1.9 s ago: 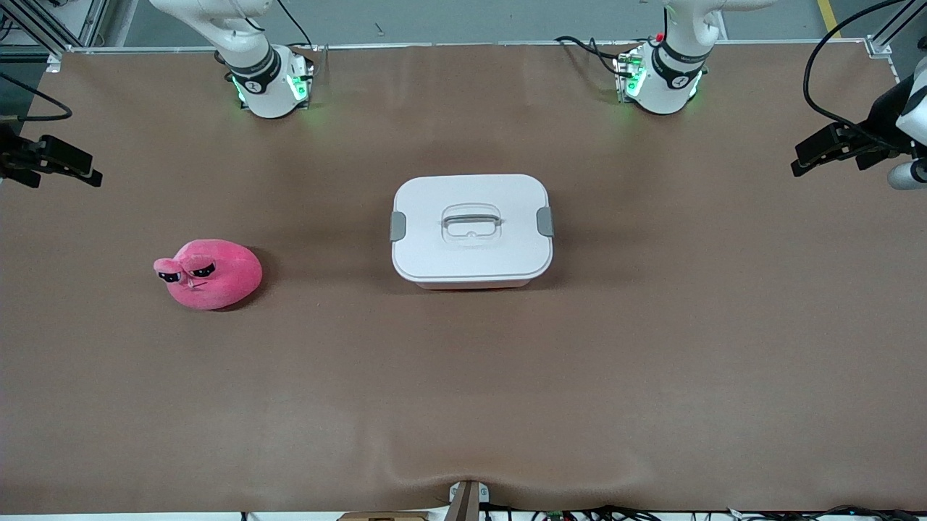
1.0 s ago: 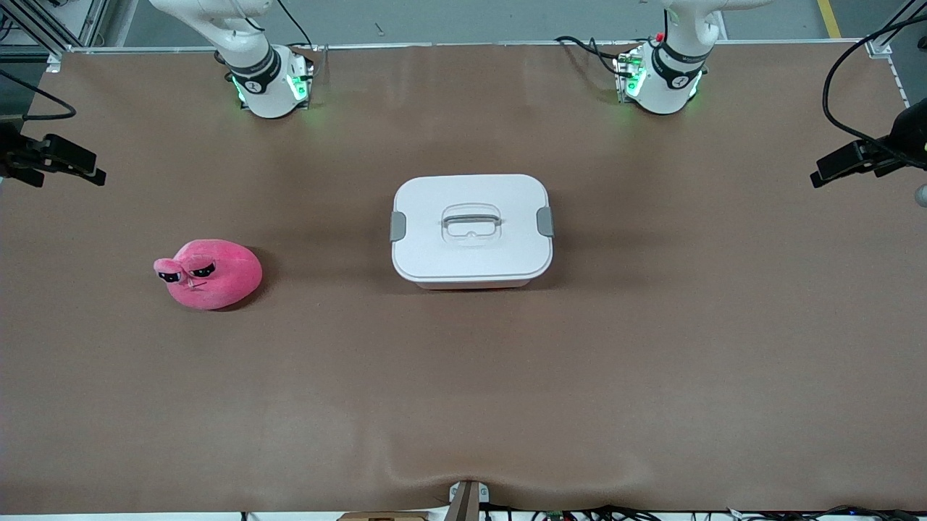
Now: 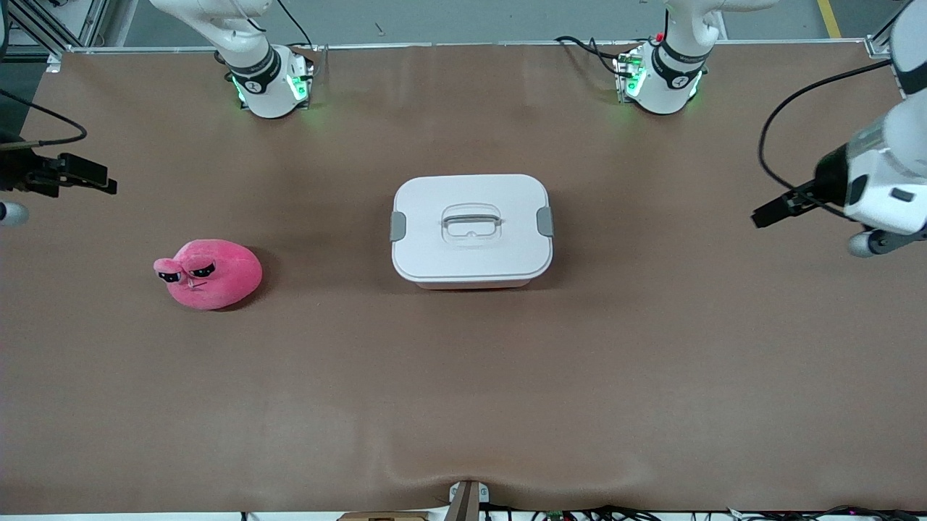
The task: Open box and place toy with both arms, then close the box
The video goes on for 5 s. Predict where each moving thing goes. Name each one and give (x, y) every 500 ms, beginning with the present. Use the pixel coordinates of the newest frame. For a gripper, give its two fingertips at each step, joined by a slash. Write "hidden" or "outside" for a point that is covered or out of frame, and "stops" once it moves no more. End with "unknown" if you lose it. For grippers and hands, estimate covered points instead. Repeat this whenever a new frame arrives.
robot's left gripper: (759, 222)/(808, 200) (690, 228)/(733, 197) (651, 230)/(686, 193) (610, 238)/(638, 197) (561, 237)/(581, 193) (517, 237)/(527, 193) (489, 240)/(491, 197) (479, 239)/(480, 198) (475, 238)/(475, 198) (467, 237)/(466, 203) (475, 237)/(474, 210)
robot's right gripper: (60, 191)/(113, 188) (91, 226)/(140, 221) (133, 246)/(181, 236) (154, 265)/(199, 252) (166, 271)/(209, 254) (177, 269)/(217, 252) stops

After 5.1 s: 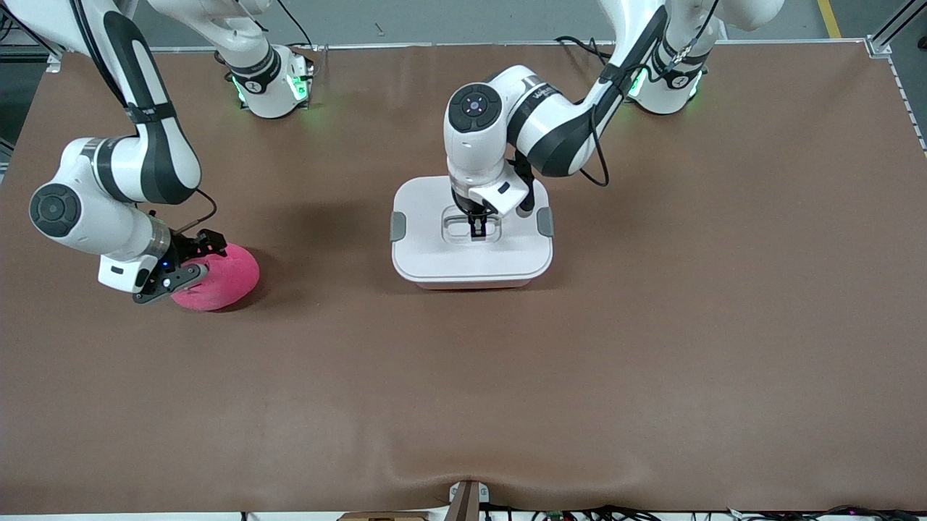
white box lid with grey handle: (472, 227) (472, 227) (472, 230) (472, 230) (472, 230) (516, 236) (577, 243) (621, 246) (660, 247) (698, 249) (702, 250)
pink plush toy: (211, 274) (214, 274) (216, 274) (220, 282) (223, 290) (246, 289) (276, 285) (321, 265) (369, 242) (417, 220) (450, 229)
robot's left gripper: (477, 236)/(476, 212) (475, 231)/(474, 212) (475, 224)/(475, 221) (474, 223)/(474, 220) (472, 219)/(472, 216) (514, 230)/(514, 227) (579, 234)/(579, 231) (656, 243)/(656, 239) (689, 242)/(689, 239) (712, 244)/(712, 241) (726, 246)/(726, 243)
robot's right gripper: (183, 272)/(221, 253) (197, 267)/(213, 258) (201, 266)/(206, 263) (183, 278)/(188, 274) (199, 276)/(203, 270) (238, 266)/(241, 260) (272, 255)/(272, 249) (326, 238)/(324, 232) (399, 208)/(397, 203) (420, 193)/(416, 185) (417, 201)/(400, 164)

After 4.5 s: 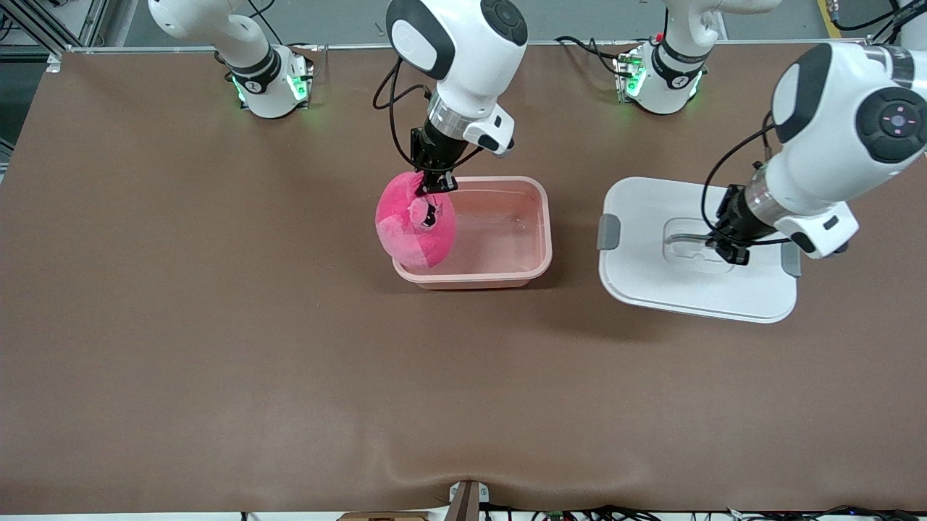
white box lid with grey handle: (698, 249) (702, 250) (705, 250) (694, 249) (656, 239) (620, 232) (582, 228) (544, 226) (518, 227) (495, 229) (476, 230)
pink plush toy: (416, 220) (449, 228) (481, 237) (484, 237) (484, 237) (484, 237) (484, 237) (484, 237) hidden hidden hidden
robot's left gripper: (710, 244)/(710, 241) (726, 246)/(726, 243) (720, 245)/(720, 242) (709, 244)/(709, 240) (669, 234)/(669, 231) (631, 226)/(631, 222) (589, 223)/(589, 219) (551, 220)/(551, 217) (517, 220)/(517, 217) (499, 224)/(499, 221) (481, 223)/(481, 220)
robot's right gripper: (420, 192)/(416, 185) (416, 201)/(400, 165) (376, 220)/(365, 175) (252, 269)/(262, 219) (114, 260)/(143, 213) (93, 233)/(134, 195) (101, 212)/(150, 191) (69, 198)/(120, 185) (87, 188)/(138, 185) (52, 183)/(107, 182) (36, 185)/(92, 185)

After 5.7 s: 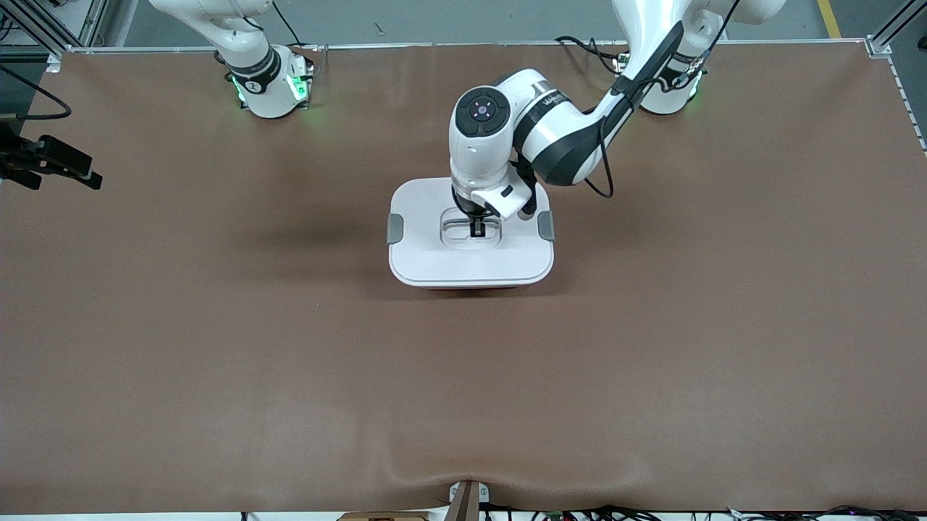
robot's left gripper: (475, 225)/(475, 222) (475, 225)/(475, 222) (474, 222)/(474, 219) (475, 222)/(475, 219) (475, 222)/(475, 219) (475, 222)/(475, 219) (477, 242)/(476, 212) (497, 252)/(499, 211) (537, 269)/(542, 224) (588, 279)/(598, 233) (646, 291)/(666, 245)

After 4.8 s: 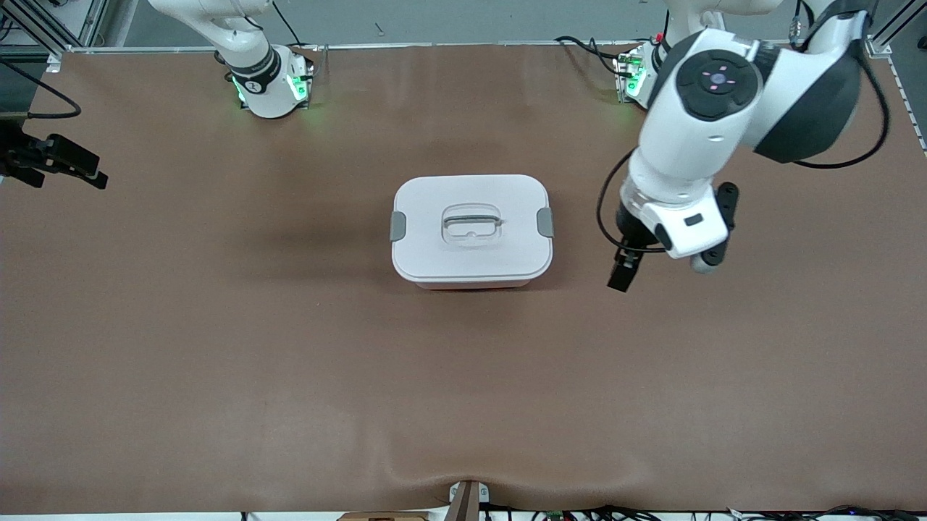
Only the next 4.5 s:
robot's left gripper: (616, 285)/(631, 239) (672, 293)/(696, 250) (706, 296)/(742, 261) (744, 294)/(789, 269) (802, 256)/(859, 243) (834, 211)/(893, 203) (825, 148)/(887, 144) (814, 168)/(877, 167) (817, 174)/(879, 171) (812, 177)/(875, 174)

